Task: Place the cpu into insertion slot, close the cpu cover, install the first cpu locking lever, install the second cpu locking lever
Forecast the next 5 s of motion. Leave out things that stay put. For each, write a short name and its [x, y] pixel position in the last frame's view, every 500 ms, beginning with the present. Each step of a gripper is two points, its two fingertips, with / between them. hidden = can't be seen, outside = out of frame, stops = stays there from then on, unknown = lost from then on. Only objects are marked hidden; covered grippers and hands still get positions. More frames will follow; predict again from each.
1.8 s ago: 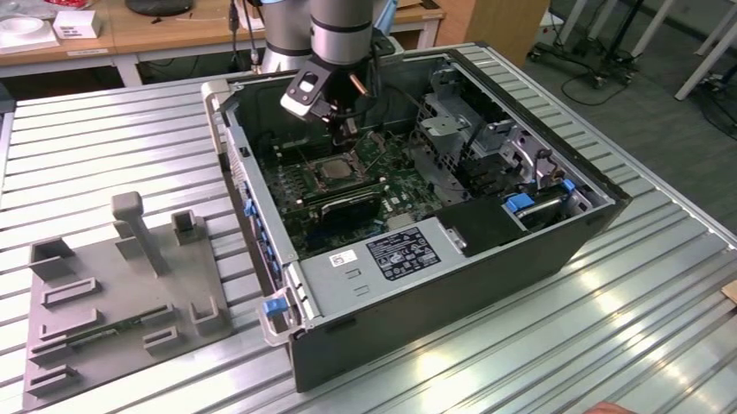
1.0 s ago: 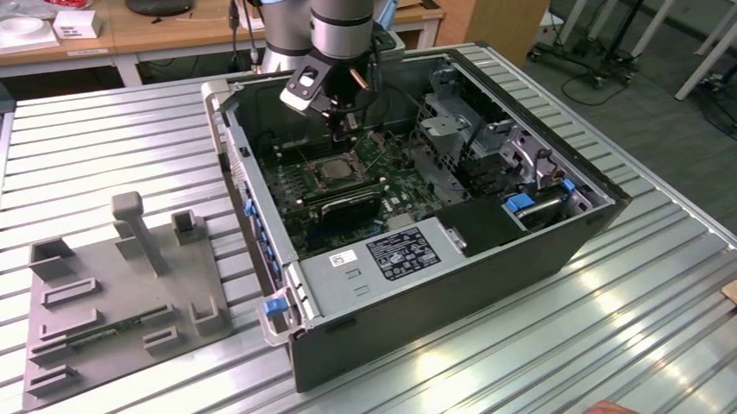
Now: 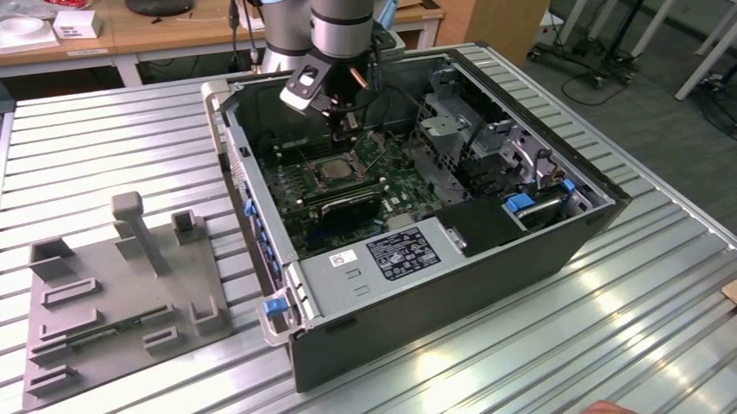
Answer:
gripper: [339, 152]/[339, 152] [339, 151]/[339, 151] [339, 151]/[339, 151] [340, 151]/[340, 151] [343, 150]/[343, 150] [344, 150]/[344, 150] [344, 148]/[344, 148] [344, 148]/[344, 148] [347, 147]/[347, 147] [352, 146]/[352, 146] [358, 145]/[358, 144]

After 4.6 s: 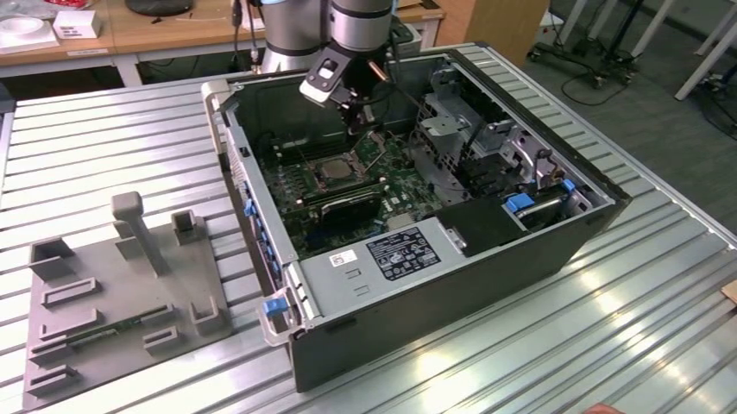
gripper: [353, 146]/[353, 146] [359, 144]/[359, 144] [365, 143]/[365, 142] [371, 141]/[371, 141] [376, 140]/[376, 139] [380, 139]/[380, 138] [384, 138]/[384, 137] [387, 137]/[387, 136] stops

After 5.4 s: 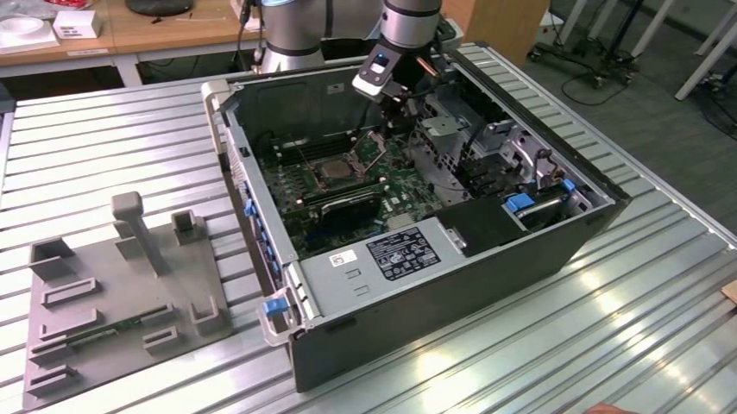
gripper: [390, 137]/[390, 137] [390, 139]/[389, 139] [389, 140]/[389, 140] [389, 141]/[389, 141] [389, 141]/[389, 141] [388, 141]/[388, 141] [385, 142]/[385, 142] [381, 144]/[381, 143] [375, 145]/[375, 145] [371, 147]/[370, 146] [369, 147]/[369, 147]

